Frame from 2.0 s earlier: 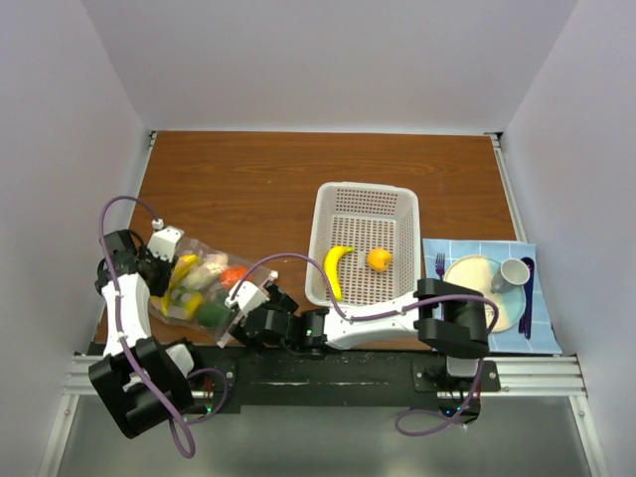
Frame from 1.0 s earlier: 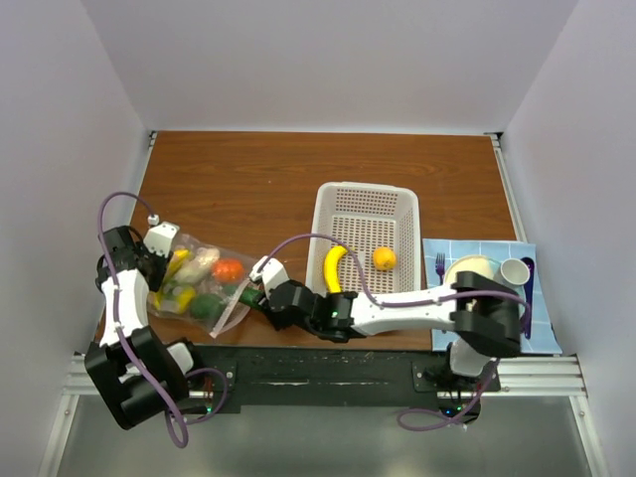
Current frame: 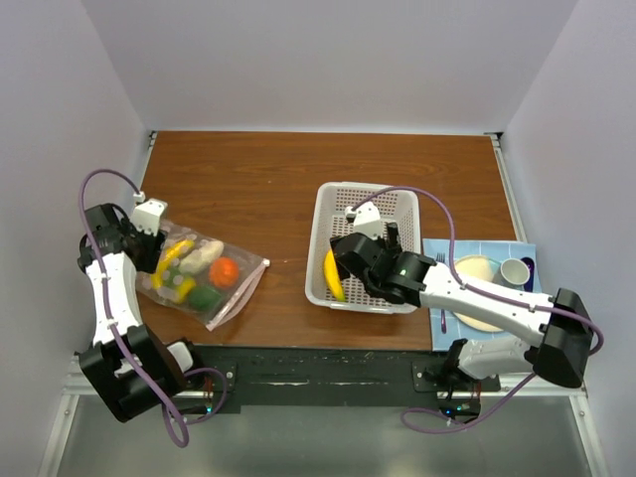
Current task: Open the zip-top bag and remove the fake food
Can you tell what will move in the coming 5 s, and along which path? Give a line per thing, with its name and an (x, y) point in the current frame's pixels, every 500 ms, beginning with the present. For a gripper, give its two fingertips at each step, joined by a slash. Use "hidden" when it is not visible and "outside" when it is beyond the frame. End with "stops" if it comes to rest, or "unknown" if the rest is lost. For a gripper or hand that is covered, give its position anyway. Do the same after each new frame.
clear zip-top bag: (201, 275) (197, 275) (197, 278) (206, 284) (209, 287) (208, 288) (207, 289) (205, 290) (204, 291) stops
dark green avocado: (203, 298) (198, 297) (200, 300) (212, 307) (219, 313) (218, 314) (218, 316) hidden hidden (264, 286) hidden
small orange pumpkin: (224, 271) (218, 271) (218, 272) (228, 282) (233, 287) hidden hidden (234, 282) (234, 286) (228, 294) (228, 294)
yellow-green mango: (179, 284) (174, 284) (178, 288) (192, 293) (199, 296) (198, 299) (197, 301) (198, 303) (200, 304) (196, 309) (196, 309)
white radish with green leaves: (199, 258) (193, 258) (197, 260) (212, 266) (219, 269) (219, 272) (219, 275) (220, 275) (220, 275) (213, 280) (213, 280)
yellow banana bunch: (168, 261) (163, 261) (171, 263) (187, 265) (195, 267) (195, 270) (195, 273) (195, 274) (196, 276) (191, 278) (191, 278)
robot's left gripper: (136, 255)/(156, 261) (133, 261)/(137, 262) (148, 278)/(149, 278) (169, 278)/(171, 279) (165, 285)/(166, 285) (164, 284)/(165, 285) (165, 289)/(165, 289) (164, 301)/(164, 301) (160, 298)/(160, 298) (153, 292)/(153, 292) (154, 292)/(154, 292)
robot's right gripper: (347, 258)/(383, 248) (318, 270)/(352, 253) (268, 303)/(295, 278) (228, 311)/(252, 283) (244, 314)/(268, 287) (243, 321)/(265, 294) (226, 331)/(247, 305) (211, 333)/(234, 308) (223, 330)/(240, 311) (264, 279)/(287, 263) (324, 246)/(358, 238)

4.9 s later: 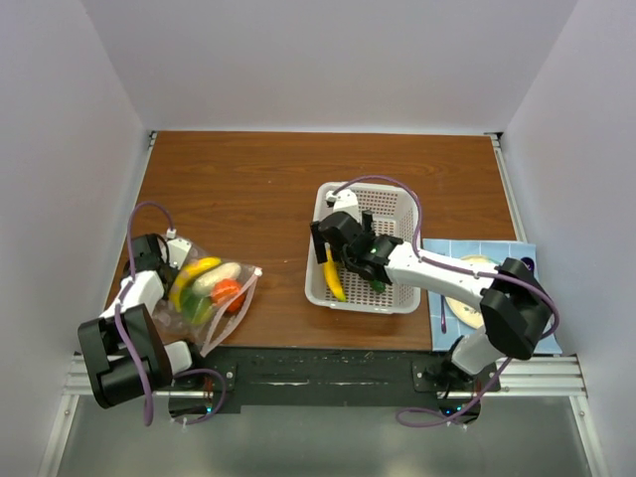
small orange pumpkin: (228, 294) (228, 294) (225, 294) (222, 291) hidden hidden (241, 298) hidden (343, 221) stops
yellow-green mango: (196, 309) (196, 309) (196, 309) (194, 307) (191, 307) (190, 306) (192, 301) (197, 301) (205, 302) stops
white radish with green leaves: (213, 280) (213, 280) (213, 280) (212, 278) (212, 278) (211, 278) (211, 276) (215, 274) (221, 274) stops
yellow banana bunch: (191, 278) (191, 278) (191, 278) (190, 276) (188, 277) (188, 276) (190, 271) (194, 270) (199, 270) stops
robot's left gripper: (154, 292)/(154, 292) (154, 292)/(154, 292) (154, 291)/(154, 291) (155, 291)/(155, 291) (156, 291)/(156, 291) (155, 292)/(155, 292) (149, 286)/(149, 286) (156, 290)/(156, 290) (163, 291)/(163, 291) stops
robot's right gripper: (324, 245)/(358, 237) (268, 299)/(292, 276) (235, 330)/(257, 301) (218, 306)/(241, 279) (211, 311)/(233, 285) (221, 312)/(238, 292) (252, 285)/(274, 265) (323, 244)/(357, 235) (259, 299)/(287, 273) (236, 314)/(259, 288) (239, 307)/(259, 283)

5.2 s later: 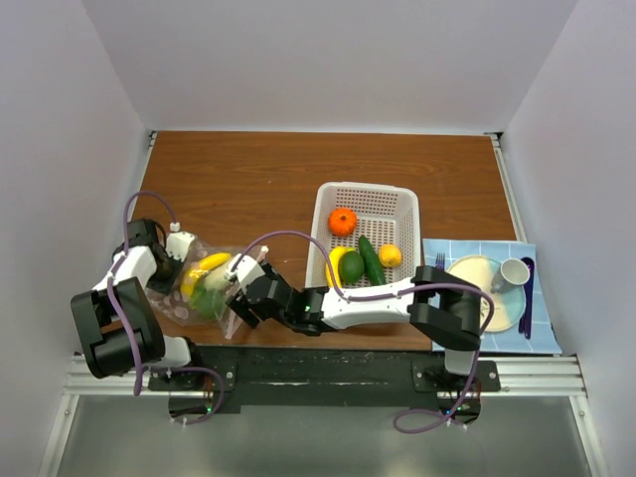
yellow-green mango: (207, 302) (205, 302) (198, 306) (194, 309) (204, 296) (209, 293) (216, 296) (224, 298) (229, 300) (227, 297) (221, 295)
white radish with green leaves: (224, 275) (223, 276) (225, 281) (226, 286) (233, 273) (237, 269) (235, 269) (232, 269) stops
robot's right gripper: (243, 306)/(262, 283) (237, 298)/(256, 276) (212, 332)/(229, 302) (200, 336)/(218, 308) (208, 309)/(231, 285) (202, 307)/(225, 284) (209, 307)/(228, 288) (239, 299)/(250, 288) (251, 285)/(263, 275) (232, 312)/(254, 286) (218, 316)/(238, 289)

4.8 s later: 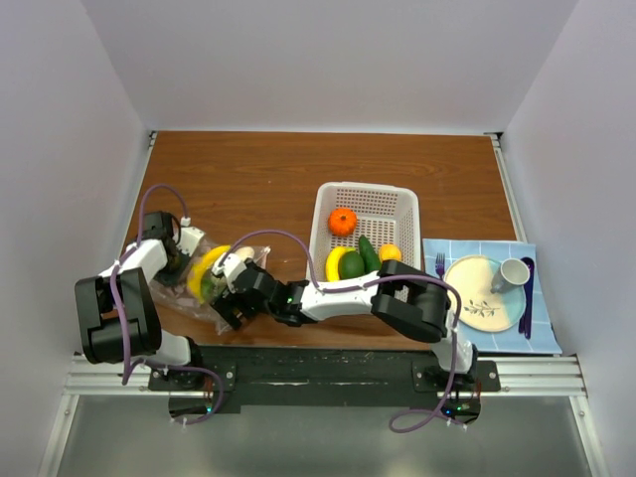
clear zip-top bag: (207, 284) (206, 285) (208, 287) (217, 277) (227, 274) (226, 277) (226, 277) (225, 279) (220, 281) (216, 285) (215, 287)
yellow-green mango: (223, 294) (219, 296) (239, 298) hidden hidden (357, 235) stops
white radish with green leaves: (229, 268) (229, 271) (228, 276) (240, 273) (253, 272) (253, 272) (253, 272) (253, 272) hidden hidden hidden
yellow banana bunch: (204, 269) (202, 272) (204, 272) (215, 267) (229, 266) (230, 268) (230, 268) (230, 268) (232, 269) (227, 273) (225, 276)
robot's left gripper: (167, 283)/(167, 283) (168, 283)/(168, 283) (165, 281)/(165, 281) (171, 279)/(171, 279) (185, 258)/(185, 258) (170, 253)/(181, 258) (195, 230)/(198, 231) (209, 247)/(211, 248) (225, 256)/(227, 257) (224, 264)/(225, 264) (219, 265)/(219, 266)
robot's right gripper: (223, 314)/(244, 287) (214, 317)/(234, 290) (236, 314)/(252, 293) (282, 250)/(306, 236) (339, 249)/(372, 241) (300, 252)/(335, 236) (275, 304)/(286, 292) (265, 299)/(283, 282) (239, 284)/(264, 260) (234, 287)/(259, 263) (231, 292)/(255, 268)

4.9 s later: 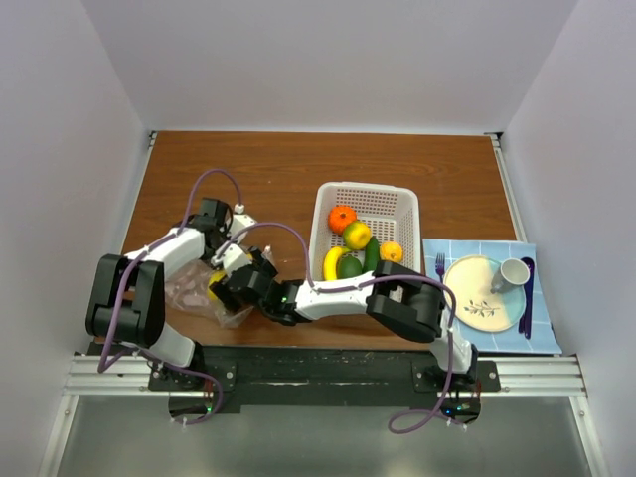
white radish with green leaves: hidden (254, 286) (251, 287) (247, 283) (256, 279) (263, 278) (289, 244) (324, 238) (339, 249) stops
yellow banana bunch: (225, 275) (229, 282) (227, 284) (221, 285) (227, 285) (232, 283) (228, 279) (231, 278) (236, 280) (235, 280) (233, 286)
robot's left gripper: (218, 265)/(219, 265) (219, 266)/(219, 266) (219, 270)/(219, 270) (214, 276)/(214, 276) (211, 281)/(211, 281) (201, 279)/(201, 279) (189, 267)/(189, 267) (197, 273)/(197, 273) (203, 250)/(203, 250) (212, 277)/(212, 277) (213, 276)/(213, 276)
robot's right gripper: (229, 291)/(253, 267) (258, 313)/(280, 289) (243, 295)/(273, 278) (226, 281)/(259, 271) (253, 284)/(285, 277) (271, 282)/(282, 278) (266, 275)/(282, 268) (336, 231)/(370, 228) (298, 262)/(329, 250) (258, 295)/(279, 281) (242, 307)/(267, 285)

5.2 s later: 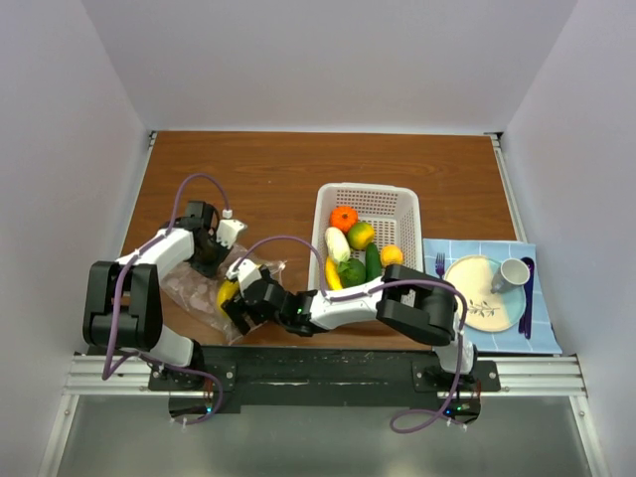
clear zip-top bag: (219, 290) (217, 287) (217, 285) (218, 284) (222, 288) (218, 285) (227, 275) (296, 195) (328, 189) (326, 193) (324, 196)
yellow banana bunch: (233, 288) (233, 288) (233, 283) (240, 277) (251, 274) (254, 272) (263, 261) (321, 185) (310, 233) (303, 238) (301, 239)
robot's left gripper: (213, 276)/(213, 276) (212, 275)/(212, 275) (212, 277)/(212, 277) (214, 282)/(214, 282) (211, 283)/(211, 283) (208, 282)/(208, 282) (202, 276)/(202, 276) (210, 228)/(210, 228) (199, 217)/(199, 217) (208, 175)/(208, 175) (307, 137)/(325, 157)
robot's right gripper: (233, 317)/(256, 293) (217, 338)/(238, 310) (218, 315)/(245, 292) (205, 304)/(229, 287) (244, 304)/(255, 297) (249, 301)/(259, 294) (254, 292)/(264, 286) (302, 208)/(319, 205) (275, 262)/(287, 258) (236, 271)/(249, 262) (308, 243)/(337, 233)

